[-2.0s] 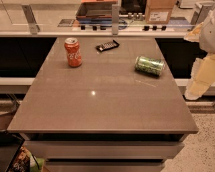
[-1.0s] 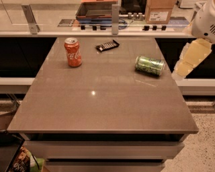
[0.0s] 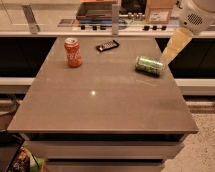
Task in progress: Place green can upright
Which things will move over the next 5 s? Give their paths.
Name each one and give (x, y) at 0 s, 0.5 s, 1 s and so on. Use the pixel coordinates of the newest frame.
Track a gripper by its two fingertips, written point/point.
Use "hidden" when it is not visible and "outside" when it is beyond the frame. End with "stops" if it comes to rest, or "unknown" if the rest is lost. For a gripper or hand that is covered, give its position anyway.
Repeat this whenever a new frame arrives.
robot gripper: (164, 62)/(178, 33) (158, 64)/(170, 37) (151, 66)/(162, 40) (146, 67)/(156, 44) (145, 68)/(155, 45) (145, 69)/(154, 47) (146, 71)/(155, 49) (144, 74)/(153, 51) (141, 77)/(150, 54) (141, 77)/(149, 55) (143, 74)/(147, 60)

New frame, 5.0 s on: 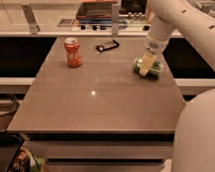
green can: (149, 67) (148, 67) (147, 67) (147, 67) (149, 64) (151, 61) (153, 58) (152, 54) (150, 51) (148, 51) (147, 52)
robot gripper: (143, 74)/(147, 60) (142, 73)/(147, 61) (142, 73)/(146, 60) (142, 73)/(146, 60) (143, 71)/(148, 59) (145, 68)/(150, 56) (147, 63)/(151, 52) (144, 59)/(147, 49) (142, 55)/(145, 46) (140, 55)/(143, 46) (139, 55)/(142, 46)

